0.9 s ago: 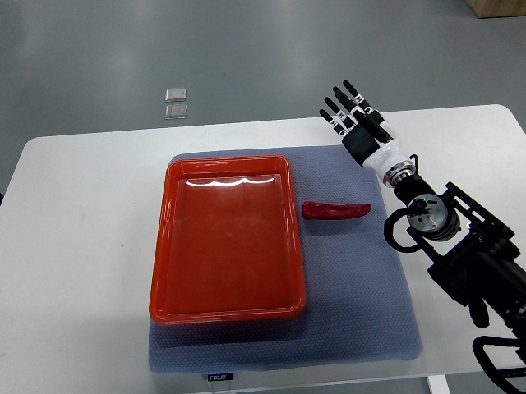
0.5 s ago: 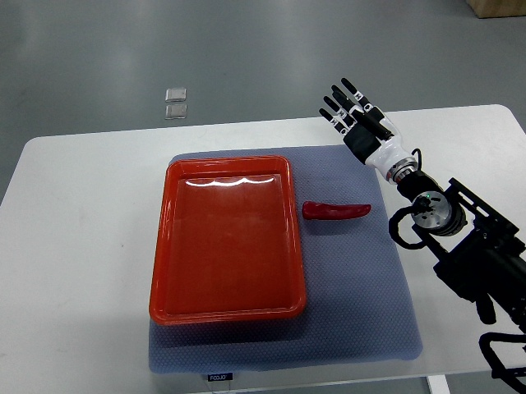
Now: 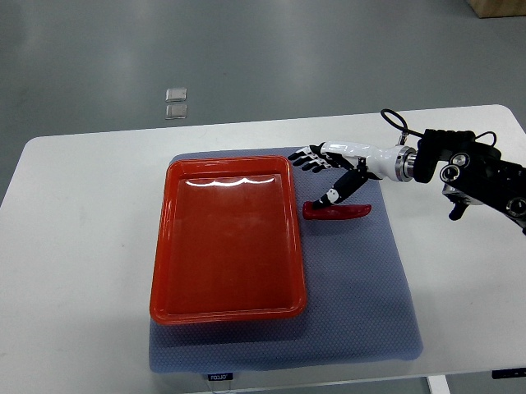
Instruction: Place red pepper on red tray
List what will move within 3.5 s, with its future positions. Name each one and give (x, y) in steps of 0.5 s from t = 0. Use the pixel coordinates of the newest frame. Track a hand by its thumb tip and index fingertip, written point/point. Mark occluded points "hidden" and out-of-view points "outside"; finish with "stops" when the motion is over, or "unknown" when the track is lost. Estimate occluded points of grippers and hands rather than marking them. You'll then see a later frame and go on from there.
red pepper: (336, 211) (336, 211) (336, 211) (327, 192) (312, 159) (246, 181) (224, 217) (230, 229)
black and white robot hand: (315, 206)/(293, 163) (322, 215)/(301, 174) (329, 223)/(309, 186) (324, 205)/(305, 175) (310, 170)/(293, 148) (245, 189)/(228, 173) (222, 226)/(206, 211) (228, 236)/(203, 212)

